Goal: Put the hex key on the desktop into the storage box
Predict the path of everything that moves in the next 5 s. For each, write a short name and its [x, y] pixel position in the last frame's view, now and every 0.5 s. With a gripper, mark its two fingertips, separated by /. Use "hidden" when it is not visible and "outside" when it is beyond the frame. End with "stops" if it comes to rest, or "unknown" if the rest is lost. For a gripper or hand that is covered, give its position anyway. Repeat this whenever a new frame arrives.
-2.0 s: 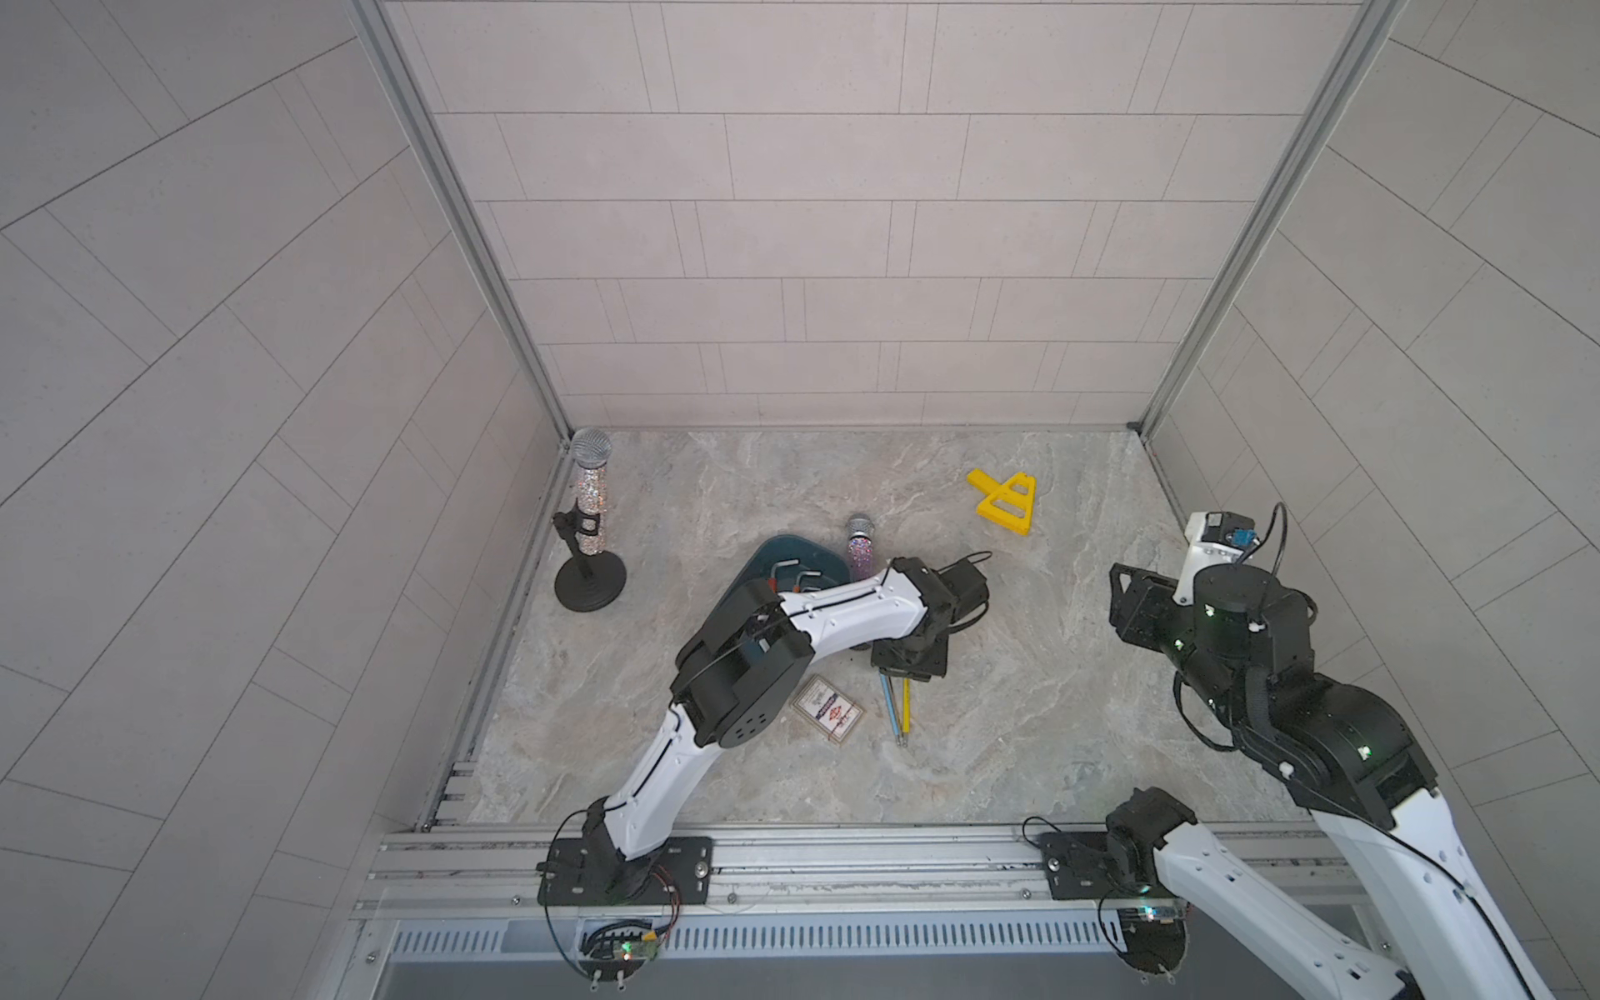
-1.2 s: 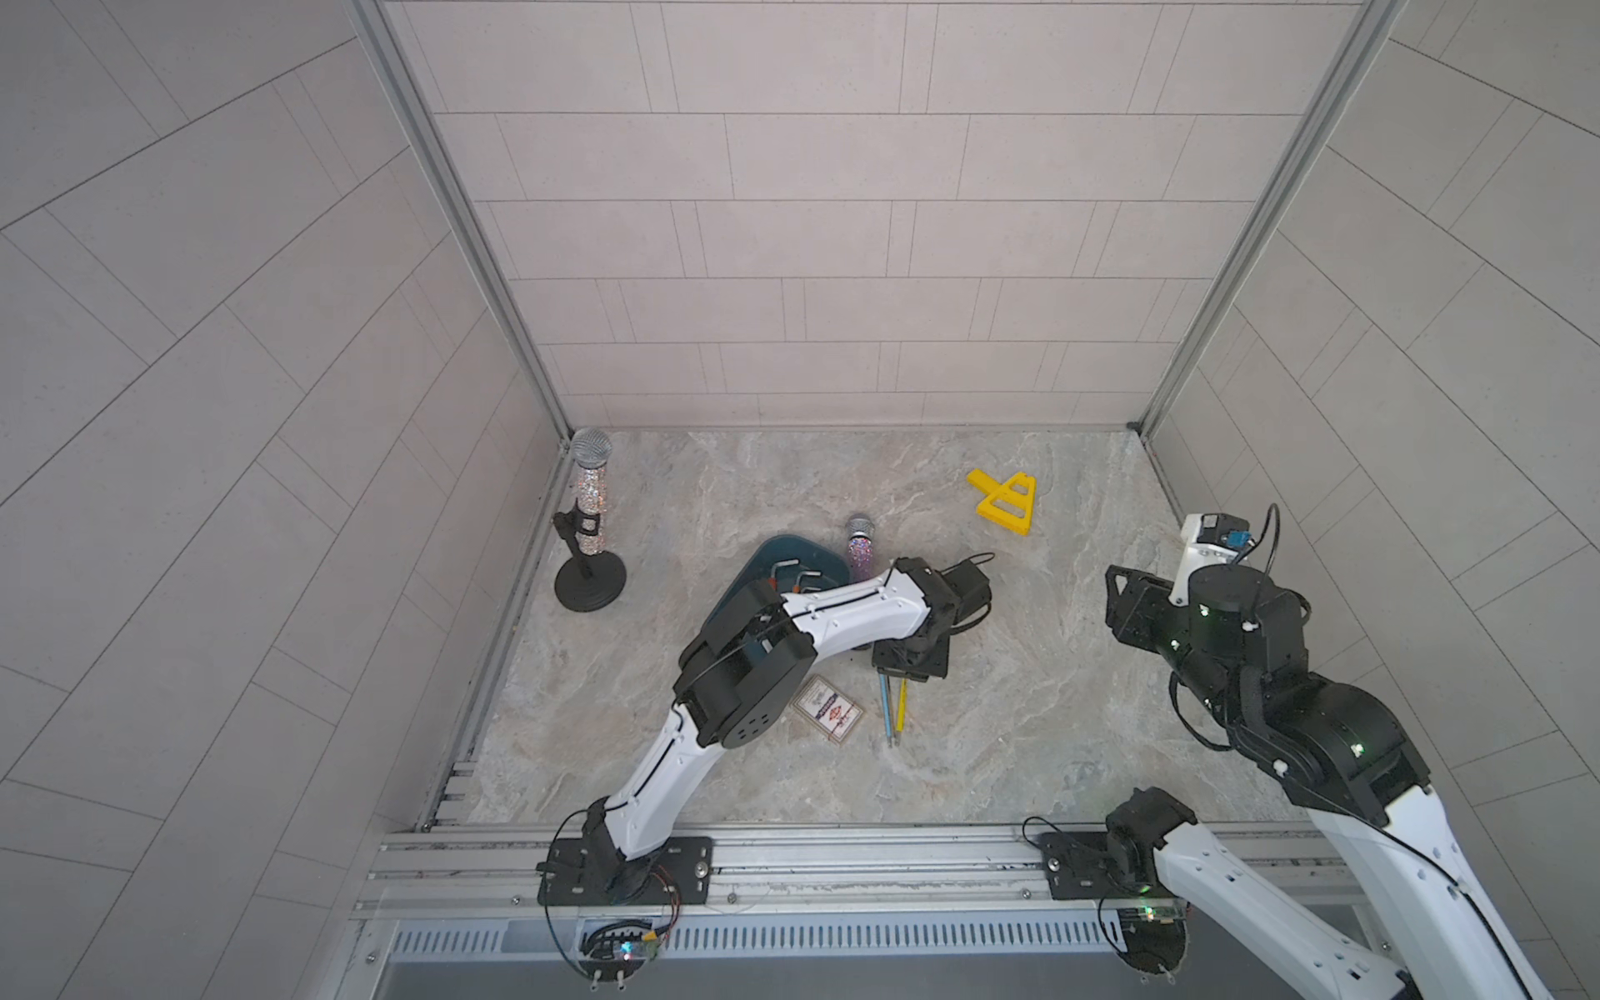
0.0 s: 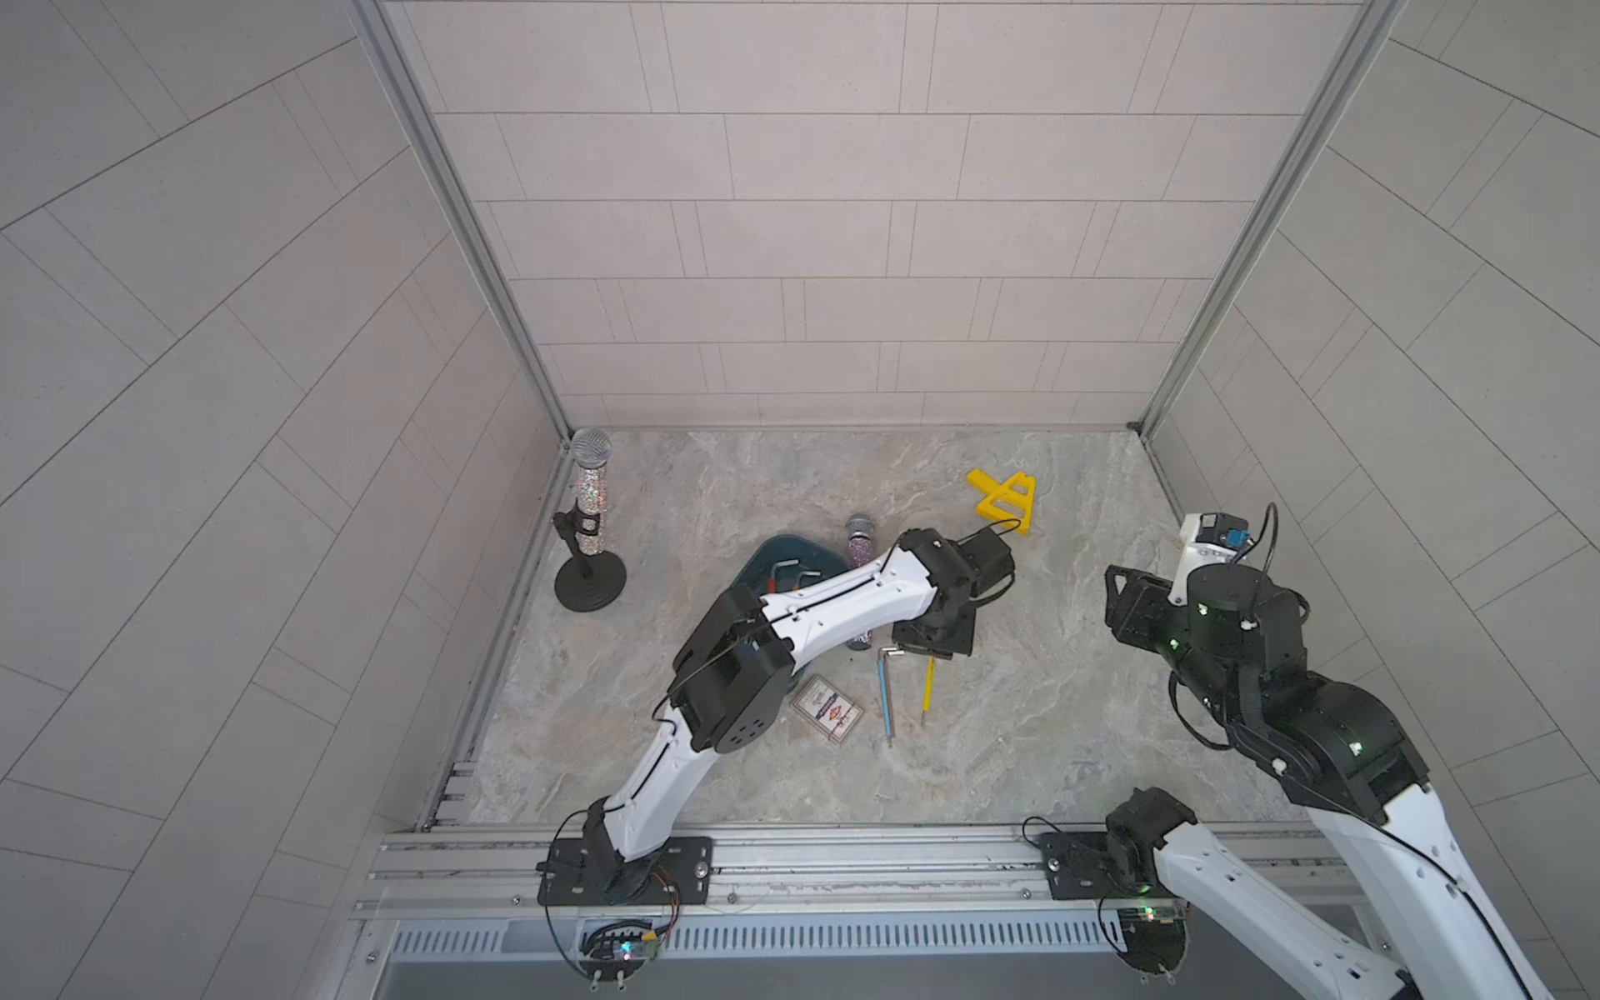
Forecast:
yellow hex key: [930, 677] [828, 592] [790, 623] stops
left gripper: [928, 655]/[937, 655] [823, 577]/[832, 577] [788, 597]/[797, 597] [786, 610]/[800, 610] [785, 623]/[803, 623] [811, 644]/[830, 645] [837, 666]/[857, 667] [863, 687]/[885, 690] [874, 692]/[895, 692] [879, 680]/[899, 680] [877, 672]/[897, 672]
right gripper: [1110, 570]/[1110, 620] [1110, 570]/[1110, 620] [1110, 570]/[1110, 620] [1106, 571]/[1106, 621] [1103, 572]/[1103, 623] [1112, 593]/[1100, 630] [1121, 614]/[1098, 637] [1130, 635]/[1095, 645] [1114, 639]/[1082, 649] stops

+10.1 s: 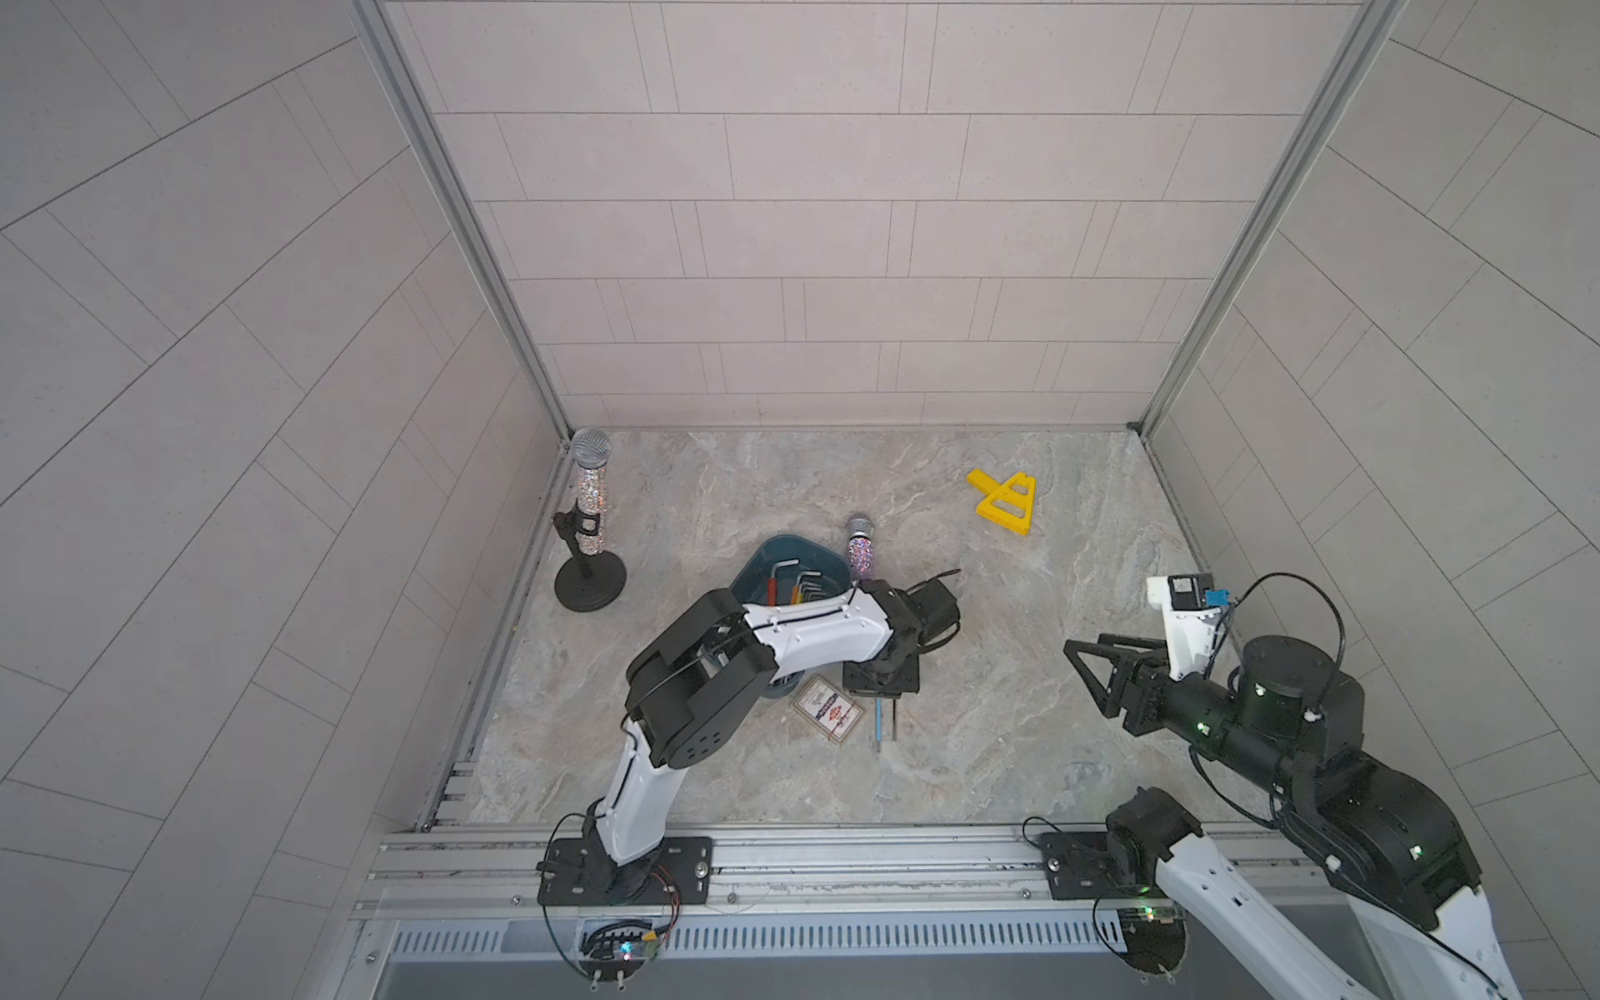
blue hex key: [880, 700] [889, 695] [896, 679] [832, 615] [788, 606] [774, 620] [777, 632] [777, 635] hidden hidden hidden
left gripper: [875, 695]/[885, 695] [884, 687]/[894, 687] [892, 669]/[902, 669] [827, 598]/[837, 598] [783, 585]/[793, 585] [770, 597]/[781, 597] [776, 608]/[788, 608] [829, 623]/[846, 623] [875, 664]/[894, 666] [886, 683]/[906, 685] [888, 689]/[904, 691]

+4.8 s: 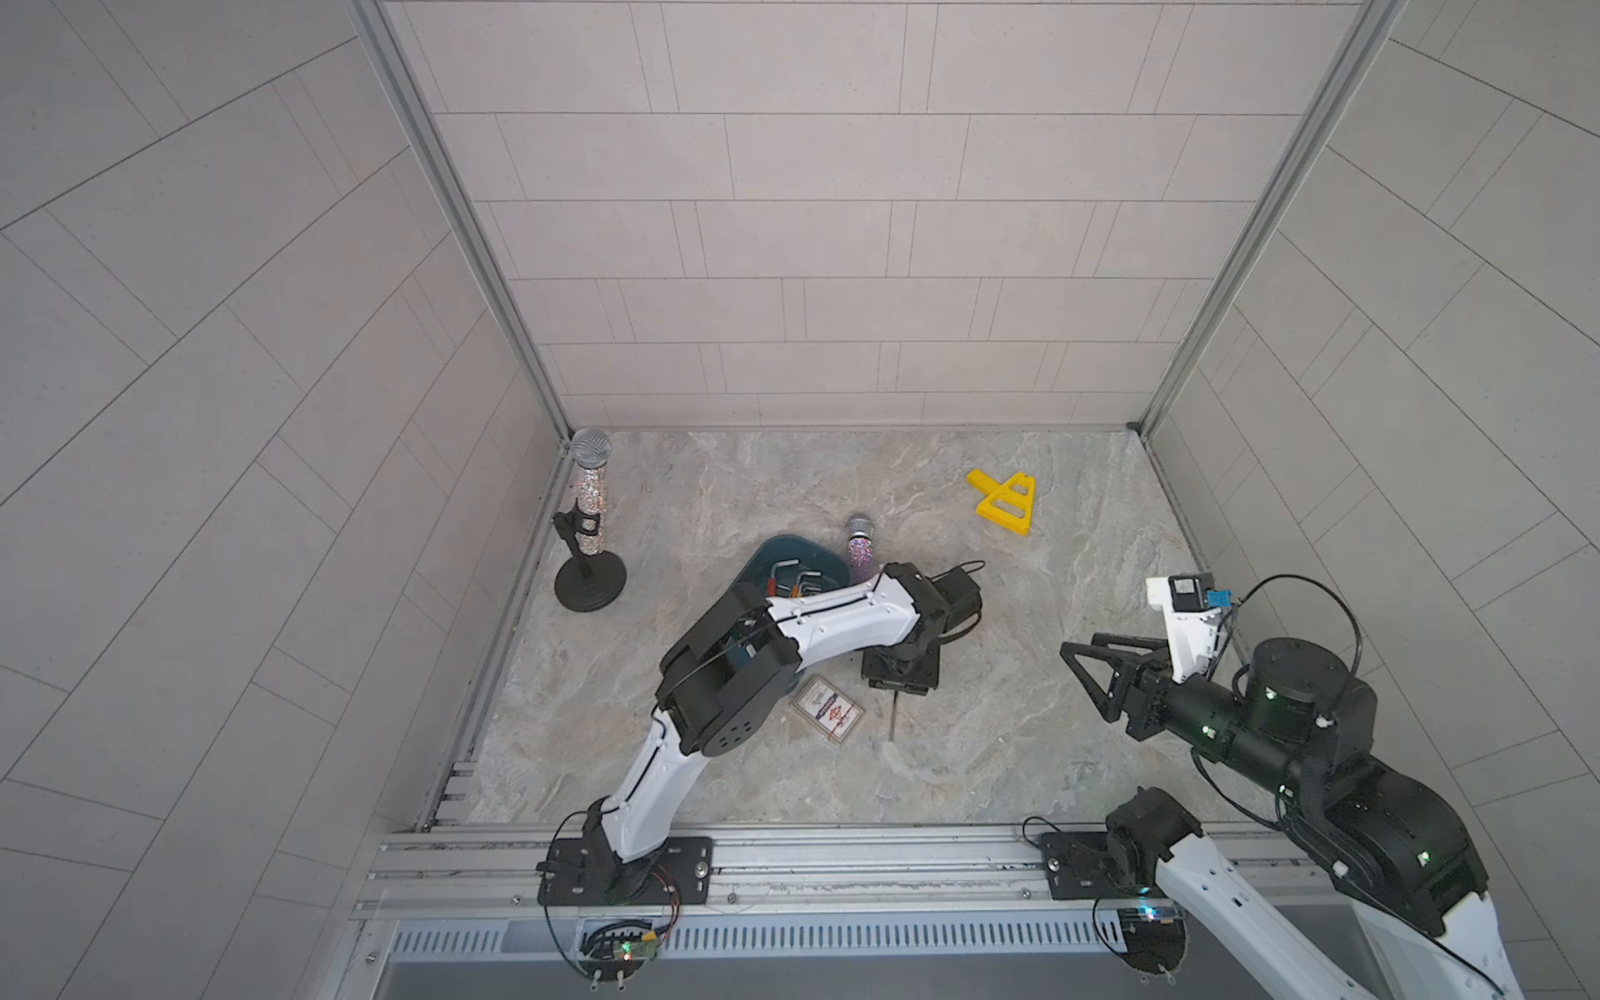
thin silver hex key: [897, 695] [892, 697] [893, 693] [882, 658] [784, 604] [770, 625] stops
left gripper: [888, 687]/[908, 690] [888, 690]/[900, 692] [888, 685]/[898, 688] [878, 647]/[888, 647] [784, 587]/[794, 587] [767, 606]/[777, 606] [762, 592]/[777, 593] [748, 576]/[771, 578] [683, 562]/[721, 562] [633, 575]/[678, 570] [617, 567]/[670, 563]
right gripper: [1095, 637]/[1060, 647] [1095, 637]/[1060, 647] [1095, 637]/[1060, 647] [1095, 637]/[1060, 647] [1095, 637]/[1060, 647] [1092, 637]/[1057, 647] [1091, 636]/[1053, 640] [1093, 628]/[1056, 626] [1107, 582]/[1078, 574] [1113, 568]/[1056, 559] [1137, 572]/[1052, 560]

